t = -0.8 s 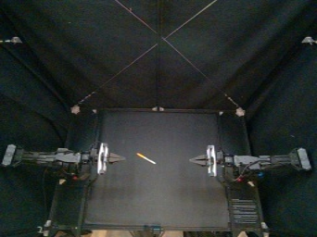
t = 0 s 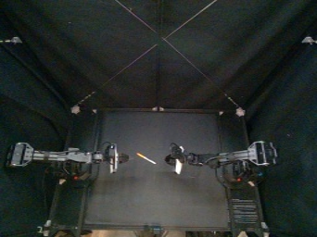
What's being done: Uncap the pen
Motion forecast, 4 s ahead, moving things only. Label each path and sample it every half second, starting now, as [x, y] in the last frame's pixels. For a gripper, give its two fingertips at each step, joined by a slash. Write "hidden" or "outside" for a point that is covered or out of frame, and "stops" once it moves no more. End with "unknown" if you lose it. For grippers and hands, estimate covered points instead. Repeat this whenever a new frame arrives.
left gripper: [129, 157]/[129, 159] [129, 156]/[129, 158] [129, 156]/[129, 158] [131, 154]/[131, 159] [134, 152]/[133, 161] [135, 153]/[134, 162] [135, 155]/[135, 164] [136, 157]/[136, 164] [138, 159]/[137, 162]
right gripper: [165, 158]/[165, 160] [153, 153]/[149, 162] [150, 157]/[148, 162] [149, 156]/[148, 160] [148, 156]/[148, 158] [148, 157]/[148, 159] [148, 160]/[148, 161] stops

